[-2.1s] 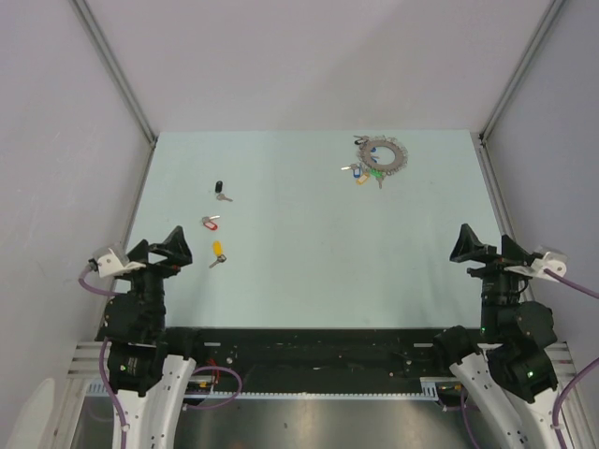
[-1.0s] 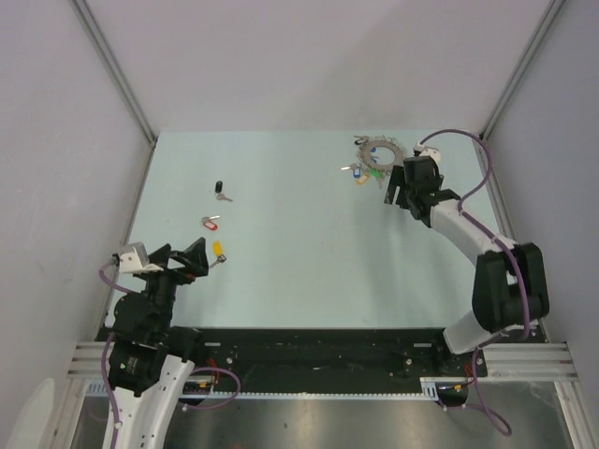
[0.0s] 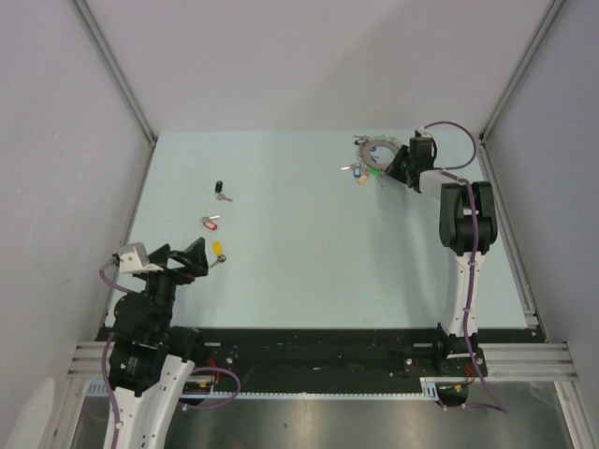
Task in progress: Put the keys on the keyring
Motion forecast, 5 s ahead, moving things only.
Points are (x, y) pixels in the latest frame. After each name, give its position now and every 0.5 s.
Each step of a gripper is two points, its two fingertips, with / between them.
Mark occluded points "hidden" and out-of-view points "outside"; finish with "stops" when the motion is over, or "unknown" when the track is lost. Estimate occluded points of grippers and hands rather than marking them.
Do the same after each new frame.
large metal keyring with tagged keys: (379, 157) (379, 159) (376, 173) (364, 214) (341, 237) (330, 248) stops
robot's right gripper: (388, 170)/(393, 173) (392, 171)/(392, 171) (393, 184)/(393, 184) (366, 239)/(366, 239) (336, 258)/(347, 260) (347, 270)/(359, 268) (335, 281)/(347, 278) (329, 270)/(345, 267) (337, 266)/(345, 266) (336, 268)/(340, 269) (338, 266)/(340, 266)

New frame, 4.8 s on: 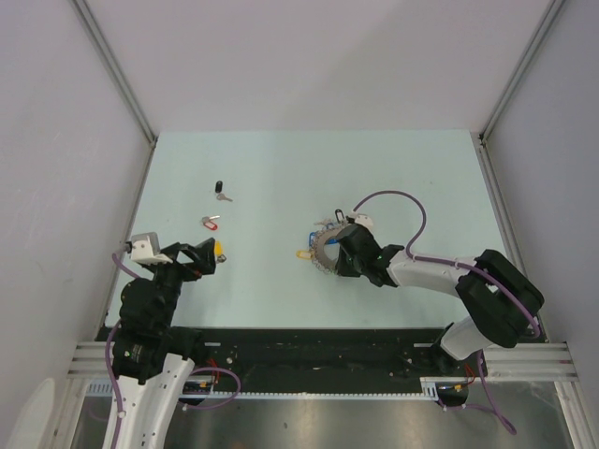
robot's right gripper: (337, 267)/(339, 267) (339, 266)/(339, 266) (328, 261)/(328, 261) (327, 264)/(333, 263) (337, 268)/(342, 267) (341, 269)/(344, 268) (343, 267)/(343, 267) (350, 265)/(354, 264) (347, 266)/(351, 264) (343, 275)/(348, 273) (345, 277)/(352, 274)

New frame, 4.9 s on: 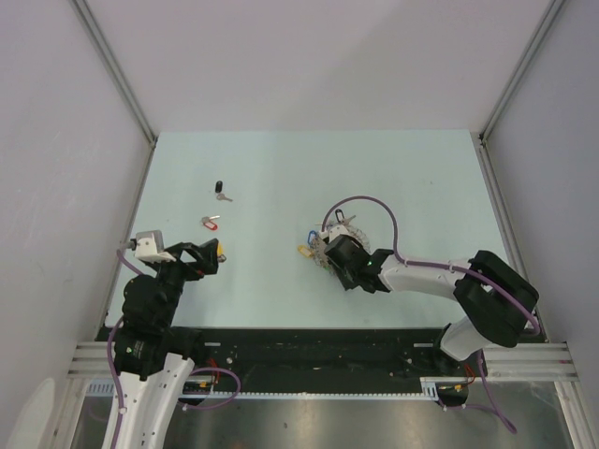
large metal keyring with tagged keys: (337, 247) (338, 247) (337, 246) (338, 246) (333, 241) (331, 239) (329, 237) (310, 233) (311, 249) stops
robot's left gripper: (183, 243)/(214, 238) (183, 243)/(214, 239) (183, 243)/(214, 238) (191, 241)/(221, 239) (218, 216)/(245, 223) (264, 177)/(287, 197) (284, 182)/(300, 209) (289, 196)/(299, 227) (298, 208)/(302, 226) (304, 221)/(305, 226) (306, 224)/(307, 226)
robot's right gripper: (345, 278)/(351, 274) (345, 273)/(351, 270) (342, 269)/(345, 267) (345, 264)/(345, 264) (340, 227)/(340, 227) (324, 196)/(324, 196) (320, 195)/(320, 195) (311, 212)/(311, 212) (305, 218)/(305, 218) stops

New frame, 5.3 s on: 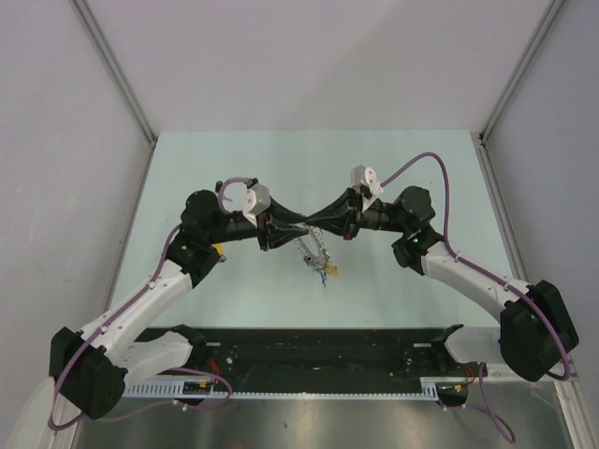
large metal keyring with tagged keys: (315, 251) (308, 242) (313, 244) (317, 246) (328, 249) (331, 242) (334, 246) (332, 240) stops
key with yellow tag: (218, 254) (218, 254) (218, 254) (218, 254) (218, 254) (218, 254) (218, 254) (218, 253) (219, 250) (240, 237) (277, 233)
robot's left gripper: (306, 220)/(308, 230) (301, 217)/(303, 225) (302, 217)/(305, 225) (251, 203)/(260, 206) (211, 256)/(217, 252) (209, 257)/(212, 254) (213, 259)/(215, 256) (213, 256)/(217, 253) (216, 252)/(217, 251) (220, 240)/(220, 240) (293, 207)/(293, 207)
robot's right gripper: (305, 219)/(305, 219) (307, 218)/(307, 218) (308, 219)/(308, 219) (316, 218)/(316, 218) (327, 218)/(327, 218) (331, 218)/(331, 218) (332, 219)/(332, 219) (332, 219)/(332, 219) (332, 218)/(332, 218) (332, 218)/(332, 218) (338, 216)/(338, 216)

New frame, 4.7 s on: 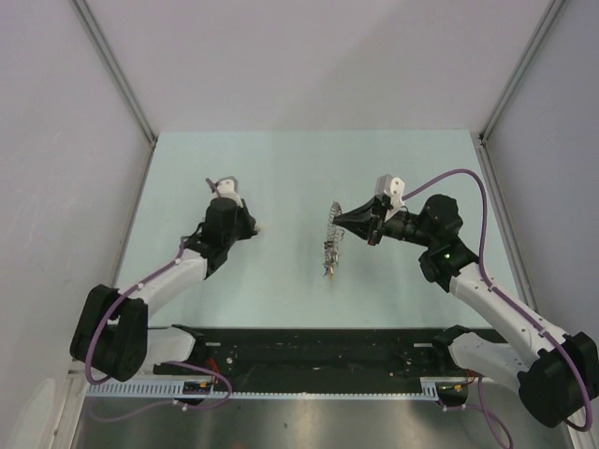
large metal keyring with tagged keys: (333, 239) (339, 238) (343, 239) (342, 242) (339, 245) (334, 246) (328, 244) (321, 245) (315, 247) (307, 236) (294, 228)
key with yellow tag: (254, 229) (301, 237) (336, 244) stops
robot's left gripper: (253, 220)/(253, 220) (332, 209)/(332, 209) (326, 242)/(331, 242) (305, 236)/(319, 239) (290, 207)/(307, 217) (304, 203)/(316, 223) (316, 215)/(320, 236) (317, 225)/(318, 232) (317, 229)/(317, 229) (306, 221)/(306, 221) (290, 212)/(290, 212)
robot's right gripper: (334, 218)/(334, 218) (343, 215)/(343, 215) (345, 215)/(345, 215) (344, 216)/(344, 216) (338, 223)/(338, 223) (334, 223)/(334, 223) (325, 222)/(325, 222) (314, 224)/(314, 224) (313, 224)/(313, 223) (333, 203)/(341, 185) (343, 200)/(358, 190)

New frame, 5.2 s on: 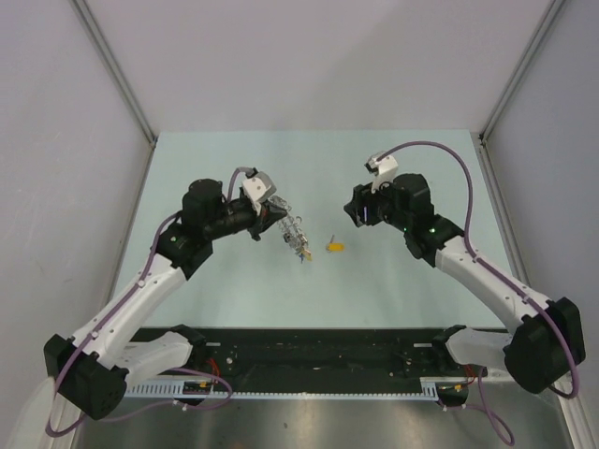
large metal keyring with tagged keys: (290, 227) (273, 249) (273, 242) stops
key with yellow tag: (335, 246) (335, 246) (335, 246) hidden hidden (352, 246) (354, 252) stops
robot's left gripper: (286, 212)/(286, 212) (271, 227)/(271, 227) (263, 226)/(263, 226) stops
robot's right gripper: (345, 207)/(360, 200) (339, 228)/(353, 223) (328, 245)/(332, 243) (326, 251)/(330, 249) (328, 249)/(328, 249) (350, 249)/(350, 249) (346, 261)/(351, 258) (359, 259)/(366, 257) (360, 259)/(365, 259) (358, 260)/(361, 260) (359, 260)/(359, 260)

